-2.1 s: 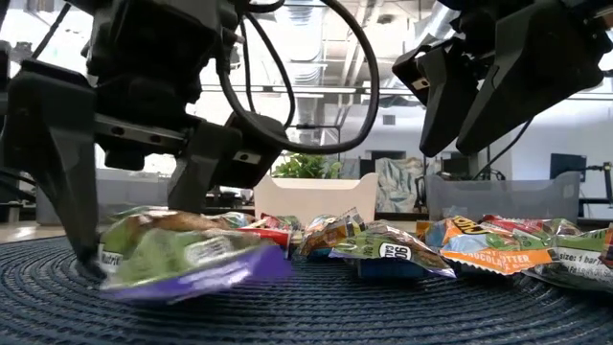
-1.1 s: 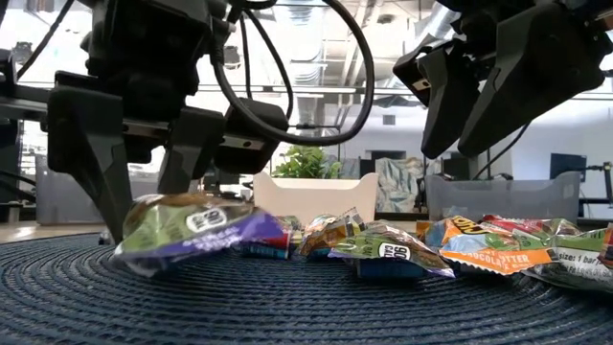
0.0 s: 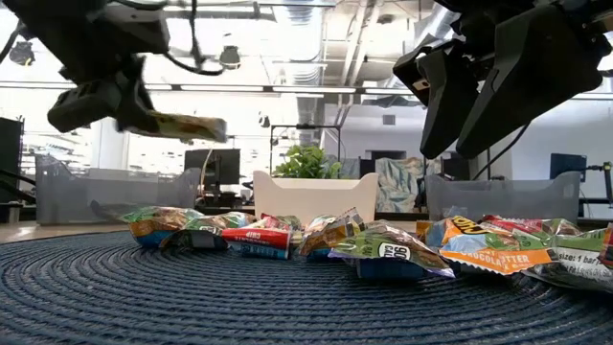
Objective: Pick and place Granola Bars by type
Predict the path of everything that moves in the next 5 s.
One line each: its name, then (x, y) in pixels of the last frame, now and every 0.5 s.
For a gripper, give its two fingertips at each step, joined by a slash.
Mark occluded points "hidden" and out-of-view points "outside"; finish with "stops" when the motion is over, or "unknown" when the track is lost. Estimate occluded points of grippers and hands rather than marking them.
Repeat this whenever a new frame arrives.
green and purple granola bar: (172, 126) (136, 136) (129, 153) (129, 207) stops
orange and blue granola bar: (481, 245) (481, 245) (481, 245) (476, 248) (466, 244) (466, 238) (438, 204) (426, 137) (450, 134) (478, 149) (487, 165)
red and green granola bar: (262, 237) (262, 237) (262, 237) (258, 237) (249, 236) stops
orange and blue granola bar: (163, 226) (163, 226) (163, 226) (161, 226) (155, 226) (155, 226) (150, 225) stops
green granola bar: (209, 230) (209, 230) (209, 230) (205, 230) (199, 230) (199, 230) (195, 230) stops
orange and blue granola bar: (330, 235) (330, 235) (330, 235) (327, 235) (319, 234) stops
green and purple granola bar: (390, 251) (390, 251) (390, 251) (382, 251) (368, 250) (368, 250) (371, 246) stops
red and green granola bar: (586, 260) (586, 260) (586, 260) (583, 260) (571, 258) (569, 257) (549, 250) (544, 248) stops
red and green granola bar: (530, 234) (530, 234) (530, 234) (529, 234) (522, 235) (518, 235) (491, 234) (485, 234) stops
robot's left gripper: (158, 122)/(156, 128) (113, 127)/(113, 134) (114, 121)/(118, 140) stops
robot's right gripper: (463, 154)/(430, 155) (453, 155)/(423, 155) (453, 155)/(423, 156) (456, 229)/(422, 225) (451, 231)/(419, 231) (440, 233)/(437, 233) (415, 203)/(415, 203) (421, 120)/(421, 120) (478, 116)/(478, 116) (492, 138)/(492, 138) (488, 150)/(488, 149)

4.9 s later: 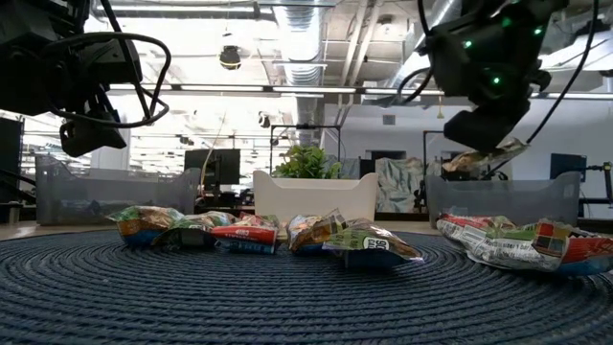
orange and blue granola bar: (485, 157) (494, 195) (500, 218) stops
red and green granola bar: (247, 235) (247, 235) (247, 235) (247, 235) (247, 235) (247, 235) (247, 235) (250, 231) (253, 227) (261, 224) (250, 219)
green granola bar: (193, 230) (193, 230) (193, 230) (193, 230) (193, 230) (193, 230) (193, 230) (194, 230) (196, 231) (206, 228) (207, 227)
green and purple granola bar: (372, 244) (372, 244) (372, 244) (372, 244) (372, 244) (372, 244) (372, 244) (373, 244) (374, 241) (382, 238) (375, 237)
red and green granola bar: (544, 248) (544, 248) (544, 248) (544, 248) (544, 248) (544, 248) (544, 248) (541, 247) (533, 243) (511, 238) (496, 237)
red and green granola bar: (485, 234) (485, 234) (485, 234) (485, 234) (485, 234) (485, 234) (485, 234) (482, 233) (475, 231) (458, 230) (450, 229)
round blue woven placemat: (305, 287) (305, 287) (305, 287) (305, 287) (305, 287) (305, 287) (305, 287) (302, 287) (295, 287) (274, 283) (264, 276)
robot's left gripper: (115, 118)/(122, 142) (116, 118)/(122, 142) (118, 116)/(124, 140) (147, 140)/(144, 164) (215, 154)/(194, 177) (266, 140)/(219, 157) (295, 185)/(250, 209) (285, 210)/(244, 226) (275, 220)/(237, 233) (260, 227)/(246, 232) (262, 214)/(261, 215)
robot's right gripper: (489, 149)/(489, 149) (477, 151)/(486, 142) (426, 147)/(422, 137) (462, 135)/(438, 134) (478, 142)/(451, 141) (475, 141)/(450, 140) stops

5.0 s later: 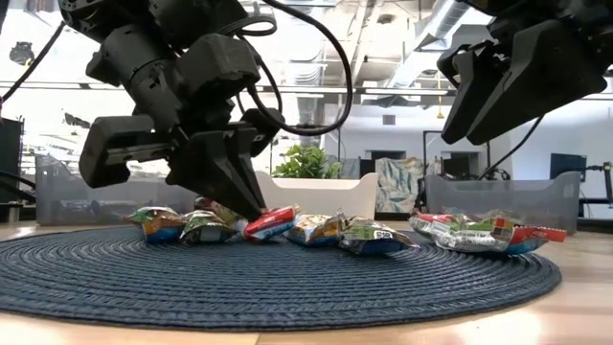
red and green granola bar: (250, 219) (275, 189) (314, 133) (310, 149) hidden hidden hidden hidden hidden hidden hidden
orange and blue granola bar: (158, 224) (158, 224) (158, 224) (158, 224) (158, 224) (158, 224) (158, 224) (158, 224) (173, 218) (191, 209) (217, 203)
green granola bar: (207, 227) (207, 227) (207, 227) (207, 227) (207, 227) (207, 227) (207, 227) (207, 227) (219, 226) (233, 226) (242, 225)
robot's left gripper: (262, 214)/(261, 215) (290, 184)/(290, 184) (311, 125)/(311, 125) (307, 144)/(308, 145) (303, 129)/(310, 143) (287, 111)/(286, 136) (200, 142)/(175, 162) (170, 192)/(135, 211) (173, 210)/(159, 217) (183, 205)/(179, 207) (201, 199)/(201, 199)
robot's right gripper: (472, 141)/(448, 140) (472, 141)/(448, 140) (472, 141)/(448, 140) (471, 142)/(448, 140) (472, 141)/(448, 140) (410, 114)/(393, 113) (368, 144)/(351, 142) (355, 150)/(338, 149) (371, 174)/(355, 174) (381, 206)/(372, 206) (388, 241)/(382, 239)

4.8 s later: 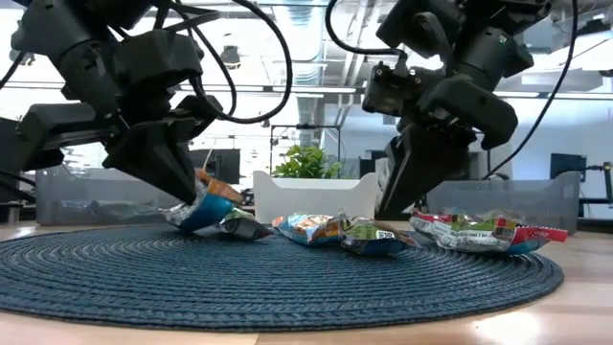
orange and blue granola bar: (202, 204) (238, 203) (275, 201) (311, 199) (324, 201) (338, 203) (347, 207) (354, 213) (351, 224) (348, 227) (371, 194)
green granola bar: (242, 225) (242, 226) (242, 226) (241, 226) (257, 226) (272, 226) (278, 226) (278, 226) (276, 226) (267, 227) (266, 227)
orange and blue granola bar: (310, 229) (306, 229) (301, 228) (297, 228) (309, 229) (320, 230) (325, 230) (325, 230) (327, 229) (313, 229) (311, 229)
green and purple granola bar: (375, 237) (369, 236) (363, 236) (357, 236) (372, 235) (387, 235) (393, 235) stops
red and green granola bar: (498, 237) (471, 235) (443, 234) (416, 233) (438, 234) (460, 234) (468, 235) stops
red and green granola bar: (451, 229) (446, 228) (441, 227) (436, 226) (446, 225) (456, 225) stops
round blue woven placemat: (266, 276) (257, 275) (247, 273) (238, 272) (254, 273) (271, 273) (278, 273) stops
robot's left gripper: (198, 199)/(198, 199) (224, 180)/(224, 180) (290, 122)/(290, 122) (314, 150)/(310, 164) (227, 182)/(207, 197) (226, 236)/(211, 241) stops
robot's right gripper: (390, 213)/(383, 214) (379, 251)/(375, 250) (380, 250)/(376, 248) (382, 251)/(376, 249) (373, 223)/(364, 219) (356, 206)/(345, 201) (350, 199)/(338, 192) (357, 178)/(331, 178) (358, 209)/(333, 206) (340, 224)/(329, 221) (337, 220)/(336, 219)

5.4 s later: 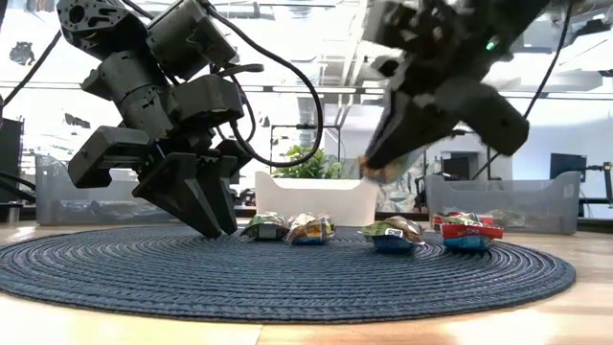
orange and blue granola bar: (393, 163) (488, 119) (493, 164) (498, 210) stops
robot's left gripper: (225, 239)/(210, 244) (228, 237)/(213, 242) (232, 234)/(218, 239) (233, 234)/(218, 239) (236, 232)/(222, 238) stops
robot's right gripper: (368, 167)/(368, 167) (445, 133)/(445, 133) (465, 154)/(465, 154) (479, 172)/(484, 166) (442, 162)/(453, 144) (385, 167)/(375, 154) (348, 191)/(330, 181) (351, 172)/(324, 170) (327, 214)/(302, 206) (330, 223)/(311, 216) (328, 227)/(319, 224)

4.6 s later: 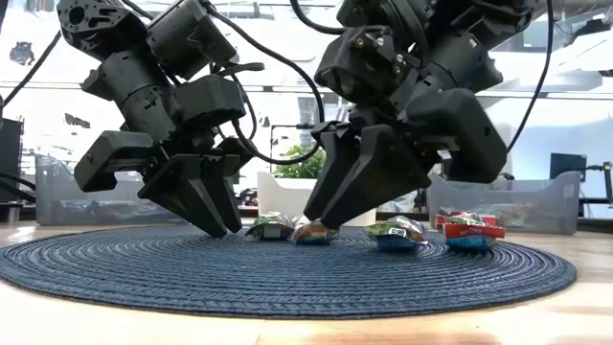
orange and blue granola bar: (315, 230) (320, 230) (326, 231) (320, 230) (318, 228) (319, 224) (321, 220) (358, 215) (388, 212) (390, 216) (388, 219)
red and green granola bar: (471, 235) (471, 235) (471, 235) (471, 235) (470, 234) (465, 232) (461, 230) stops
red and green granola bar: (464, 224) (464, 224) (464, 224) (464, 224) (462, 224) (457, 223) (452, 222) stops
robot's right gripper: (326, 223)/(310, 217) (330, 227)/(321, 224) (338, 225)/(327, 224) (350, 227)/(320, 223) (334, 232)/(324, 227) (334, 234)/(334, 234) (345, 207)/(345, 207) (376, 175)/(376, 175) (418, 211)/(418, 211) (424, 216)/(414, 205) (402, 209)/(392, 195)

